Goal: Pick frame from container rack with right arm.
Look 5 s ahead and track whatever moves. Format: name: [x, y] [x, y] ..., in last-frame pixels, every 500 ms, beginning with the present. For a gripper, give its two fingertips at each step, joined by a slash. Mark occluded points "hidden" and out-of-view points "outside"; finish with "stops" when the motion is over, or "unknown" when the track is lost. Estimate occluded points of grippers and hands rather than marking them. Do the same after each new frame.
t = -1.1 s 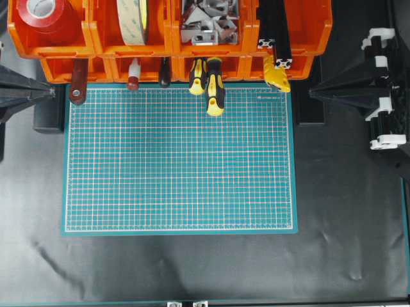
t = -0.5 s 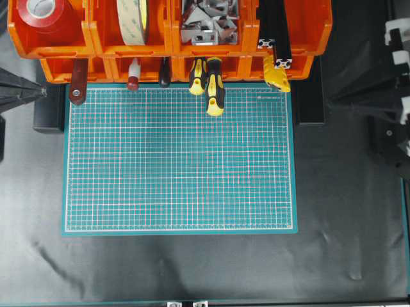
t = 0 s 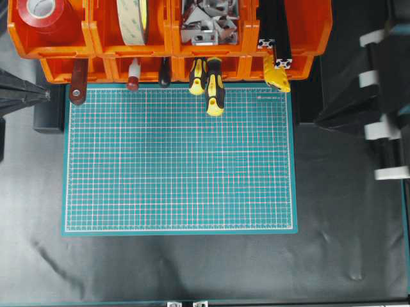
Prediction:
black aluminum extrusion frame: [279, 31] [279, 31] [279, 31] [279, 31] [279, 31] [279, 31] [279, 31] [279, 30] [285, 27] [280, 58] [252, 136]
robot's left gripper: [33, 81]/[32, 87] [34, 82]/[34, 88] [34, 81]/[34, 87] [33, 75]/[32, 81] [32, 75]/[32, 81] [32, 75]/[32, 81] [32, 75]/[32, 81] [32, 75]/[32, 81] [32, 75]/[32, 81] [32, 76]/[32, 82] [13, 78]/[13, 85]
robot's right gripper: [319, 126]/[317, 117] [313, 99]/[315, 92] [309, 109]/[311, 104] [298, 99]/[315, 68] [268, 92]/[280, 63] [273, 82]/[282, 51] [275, 72]/[284, 41] [273, 66]/[282, 35] [279, 60]/[282, 48] [292, 74]/[298, 63] [253, 210]/[257, 206]

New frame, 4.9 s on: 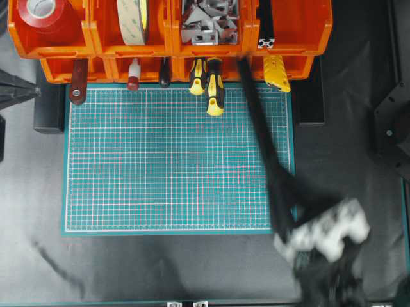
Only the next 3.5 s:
black aluminum extrusion frame: [260, 120] [219, 197] [190, 188] [178, 176] [170, 168] [170, 168] [173, 168] [178, 168]
robot's left gripper: [20, 76]/[19, 82] [13, 81]/[12, 87] [8, 79]/[7, 85] [8, 80]/[7, 86] [9, 79]/[7, 85] [9, 79]/[8, 86] [11, 80]/[10, 87] [12, 81]/[11, 87]
robot's right gripper: [264, 177]/[270, 173] [239, 250]/[235, 247] [213, 218]/[205, 214] [187, 179]/[177, 172] [181, 183]/[170, 176] [183, 183]/[172, 176] [193, 195]/[168, 176] [214, 205]/[193, 176]

